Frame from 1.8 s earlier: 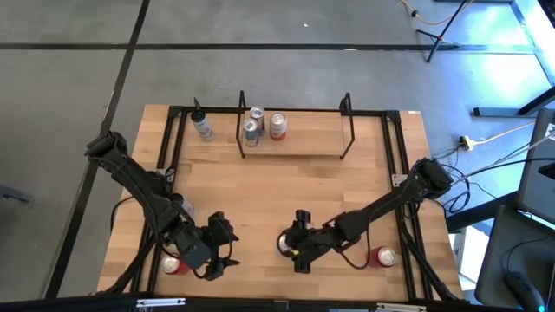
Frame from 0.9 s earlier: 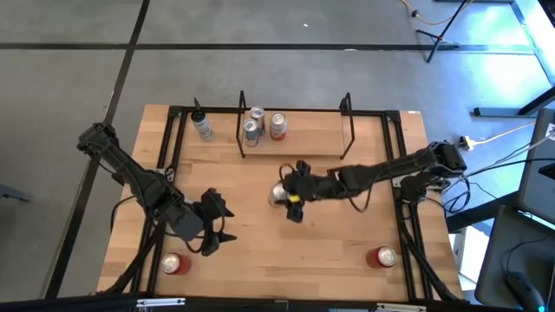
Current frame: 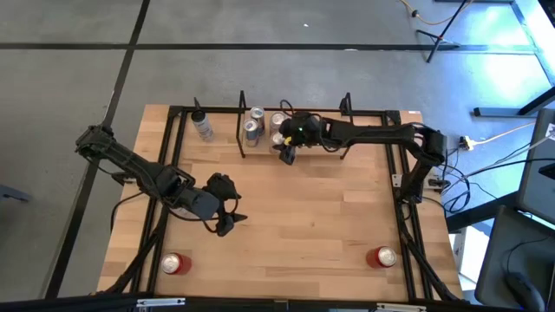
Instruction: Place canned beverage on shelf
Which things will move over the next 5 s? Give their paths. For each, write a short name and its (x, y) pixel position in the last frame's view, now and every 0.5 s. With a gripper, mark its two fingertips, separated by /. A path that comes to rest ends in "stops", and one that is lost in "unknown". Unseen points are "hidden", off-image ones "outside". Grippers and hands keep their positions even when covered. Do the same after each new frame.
white can with black lid: (182, 206) (182, 206) (182, 206) hidden (182, 206) (183, 207) (185, 205) (184, 205) (185, 206) (186, 206) (195, 213)
robot's left gripper: (241, 199)/(246, 217) (241, 199)/(246, 217) (239, 203)/(244, 221) (218, 221)/(219, 240) (185, 189)/(192, 207) (170, 188)/(183, 201) (171, 190)/(182, 204) (173, 189)/(184, 203) (174, 194)/(185, 209) (177, 197)/(184, 207) (185, 203)/(191, 213)
robot's right gripper: (274, 143)/(280, 132) (273, 138)/(280, 125) (269, 134)/(278, 117) (261, 186)/(263, 162) (259, 217)/(262, 191) (256, 217)/(260, 193) (255, 214)/(260, 190) (256, 215)/(260, 191) (257, 215)/(260, 190) (256, 217)/(261, 193) (269, 224)/(272, 199)

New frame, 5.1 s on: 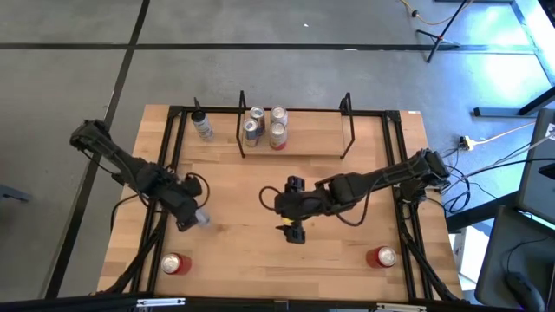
white can with black lid: (197, 214) (234, 218) (259, 219) hidden hidden hidden (255, 218) (255, 218) (254, 218) (281, 191) (303, 137)
robot's left gripper: (189, 205)/(194, 215) (226, 206)/(230, 218) (250, 209)/(255, 221) (257, 210)/(263, 221) (256, 205)/(262, 219) (257, 205)/(264, 222) (240, 205)/(245, 224) (219, 211)/(223, 230) (218, 213)/(220, 233) (219, 213)/(221, 232) (227, 199)/(232, 218)
robot's right gripper: (276, 225)/(278, 200) (298, 223)/(294, 199) (310, 220)/(309, 197) (294, 228)/(293, 204) (288, 227)/(289, 204) (288, 227)/(289, 204) (269, 226)/(271, 204) (248, 226)/(253, 204) (243, 218)/(248, 206) (270, 193)/(275, 179) (291, 139)/(297, 128)

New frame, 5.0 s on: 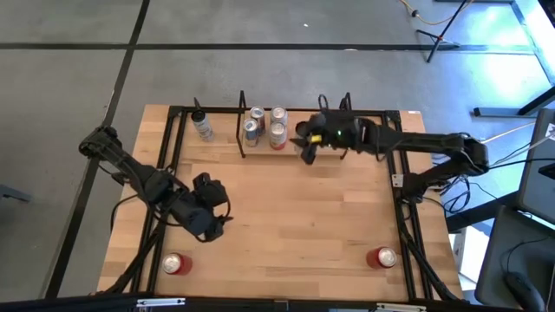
white can with black lid: (303, 137) (313, 128) (304, 122) stops
white can with black lid: (202, 126) (202, 126) (202, 126) (202, 126) (202, 126) (202, 126) (202, 126) (202, 126) (204, 127) (204, 129) (211, 148)
robot's left gripper: (227, 199)/(232, 218) (234, 187)/(242, 204) (237, 184)/(245, 200) (239, 184)/(247, 199) (233, 175)/(239, 193) (208, 149)/(214, 164) (200, 120)/(216, 125) (191, 111)/(207, 111) (193, 122)/(209, 121) (196, 125)/(206, 126) (200, 142)/(210, 145)
robot's right gripper: (291, 139)/(297, 128) (302, 126)/(308, 117) (295, 119)/(301, 111) (292, 119)/(299, 109) (294, 113)/(303, 100) (291, 115)/(299, 100) (310, 104)/(318, 87) (321, 94)/(330, 79) (322, 96)/(330, 81) (320, 97)/(329, 82) (311, 111)/(316, 95)

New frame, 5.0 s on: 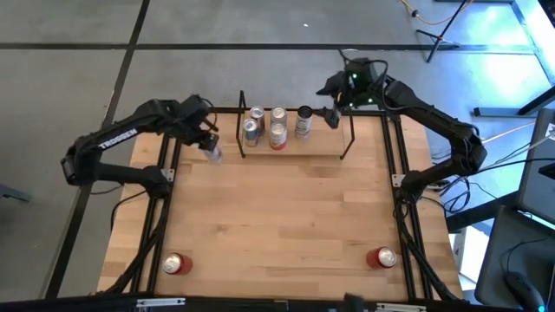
white can with black lid: (211, 148) (237, 164) (258, 179) (260, 185) (260, 185) (260, 185) (266, 179) (282, 166) (296, 142) (301, 137) (302, 137)
robot's left gripper: (200, 142)/(210, 145) (230, 159)/(238, 164) (250, 169)/(257, 177) (252, 176)/(262, 188) (242, 170)/(251, 184) (225, 152)/(235, 166) (226, 150)/(235, 164) stops
robot's right gripper: (311, 111)/(316, 95) (294, 145)/(296, 128) (288, 171)/(289, 154) (288, 173)/(290, 155) (279, 179)/(280, 161) (257, 187)/(260, 169) (254, 185)/(257, 172) (272, 170)/(273, 158) (292, 141)/(294, 130) (296, 136)/(299, 126) (295, 139)/(301, 121)

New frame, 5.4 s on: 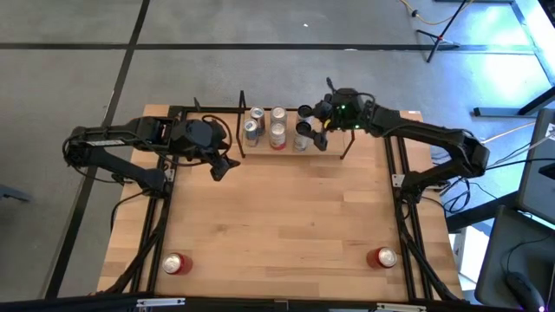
red soda can: (176, 264) (176, 264) (176, 264) (176, 264) hidden hidden hidden (178, 263) (181, 263) (221, 245) hidden
robot's left gripper: (231, 148)/(240, 163) (231, 177)/(236, 193) (225, 218)/(231, 235) (198, 243)/(212, 255) (176, 267)/(193, 278) (160, 257)/(178, 268) (164, 260)/(181, 271) (166, 261)/(182, 272) (172, 259)/(185, 270) (208, 240)/(218, 252) (226, 224)/(235, 236)
robot's right gripper: (300, 132)/(305, 115) (308, 140)/(312, 122) (313, 169)/(316, 149) (319, 205)/(316, 183) (322, 214)/(318, 191) (322, 213)/(318, 191) (321, 213)/(318, 190) (321, 212)/(318, 189) (322, 214)/(319, 191) (327, 216)/(324, 195) (323, 220)/(321, 199)

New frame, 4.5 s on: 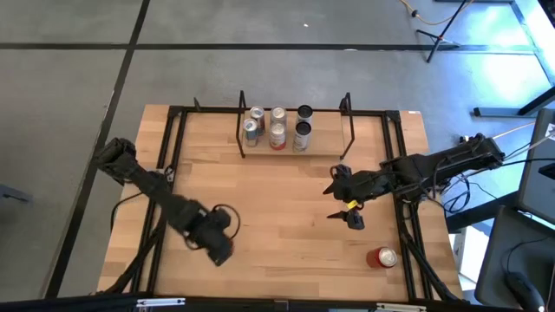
red soda can: (221, 245) hidden hidden hidden (247, 229) (247, 229) (247, 226) (269, 192) (306, 144) (332, 112) (331, 115)
robot's left gripper: (208, 240)/(218, 252) (226, 224)/(235, 236) (235, 224)/(247, 239) (233, 224)/(244, 240) (207, 236)/(214, 257) (194, 240)/(199, 261) (195, 240)/(199, 262) (202, 233)/(209, 253) (215, 217)/(226, 233) (220, 208)/(233, 221) (221, 206)/(235, 219)
robot's right gripper: (327, 216)/(324, 195) (323, 220)/(321, 199) (323, 219)/(321, 198) (318, 221)/(316, 200) (275, 230)/(274, 209) (241, 236)/(243, 215) (242, 233)/(244, 216) (254, 213)/(254, 196) (307, 143)/(308, 126) (329, 110)/(332, 97) (326, 116)/(330, 105)

